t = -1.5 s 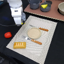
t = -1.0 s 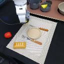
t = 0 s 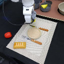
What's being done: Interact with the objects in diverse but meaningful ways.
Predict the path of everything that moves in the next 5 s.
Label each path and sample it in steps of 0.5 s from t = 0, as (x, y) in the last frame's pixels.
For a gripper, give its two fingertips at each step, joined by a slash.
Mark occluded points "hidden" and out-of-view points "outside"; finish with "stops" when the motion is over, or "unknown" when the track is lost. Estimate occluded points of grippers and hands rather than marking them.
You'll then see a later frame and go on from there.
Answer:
yellow butter box: (31, 20) (32, 21) (33, 21) stops
gripper: (31, 21)/(31, 18) (33, 20)/(34, 18) (33, 22)/(34, 20) (32, 22)/(34, 17) (31, 18)/(33, 13) (29, 13)/(32, 8) (28, 12)/(30, 7) (24, 16)/(28, 11) (19, 20)/(25, 15) (13, 26)/(20, 21) (8, 29)/(15, 23)

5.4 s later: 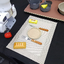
red toy tomato: (8, 35) (8, 35) (8, 35) (8, 35) (8, 35) (8, 35) hidden hidden (14, 31) (17, 29) (21, 27)
gripper: (7, 30)/(13, 23) (7, 31)/(10, 24) (7, 32)/(9, 25) (9, 34)/(9, 26) (9, 35)/(9, 27) (8, 36)/(8, 29) (8, 37)/(8, 30) (8, 36)/(8, 32) (10, 35)/(11, 31) (16, 31)/(17, 27) (21, 29)/(22, 25)

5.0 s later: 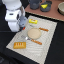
red toy tomato: (21, 27) (26, 27) (29, 29) (32, 32) (33, 33) (34, 33) (35, 32) (35, 32) (35, 33) (35, 34) (36, 34)
gripper: (21, 29)/(22, 25) (24, 29)/(27, 24) (27, 30)/(30, 26) (29, 33)/(33, 30) (31, 35)/(37, 31) (32, 34)/(41, 31) (32, 31)/(41, 28) (29, 33)/(37, 29) (22, 36)/(32, 31) (18, 40)/(26, 33) (19, 43)/(22, 34)

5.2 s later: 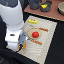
gripper: (18, 44)/(21, 35) (17, 45)/(20, 36) (19, 47)/(20, 37) (19, 48)/(21, 39) (18, 48)/(20, 39) (18, 48)/(20, 40) (19, 48)/(20, 42) (19, 48)/(21, 42) (20, 40)/(21, 34) (20, 35)/(20, 30) (19, 34)/(20, 29)

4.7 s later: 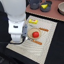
toy bread loaf: hidden hidden hidden (19, 26) (18, 27) (17, 27) (17, 28) (18, 29) stops
gripper: (19, 35)/(20, 29) (18, 34)/(19, 29) (17, 30)/(18, 25) (18, 26)/(18, 22) (19, 27)/(19, 23) (16, 28)/(17, 24) (17, 29)/(17, 25) (17, 30)/(18, 24) (20, 23)/(20, 17) (23, 19)/(24, 14) (25, 19)/(28, 13)

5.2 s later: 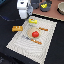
yellow butter box: (33, 21) (33, 21) (33, 21) (33, 21) (33, 21) (33, 21) (33, 21) (34, 21) (35, 19) (32, 13) (29, 9)
gripper: (27, 19)/(29, 13) (32, 19)/(33, 13) (32, 21)/(35, 15) (31, 22)/(34, 16) (31, 22)/(34, 17) (31, 22)/(34, 17) (31, 22)/(35, 17) (32, 21)/(34, 19) (33, 19)/(35, 17) (32, 10)/(34, 8) (28, 8)/(29, 7)

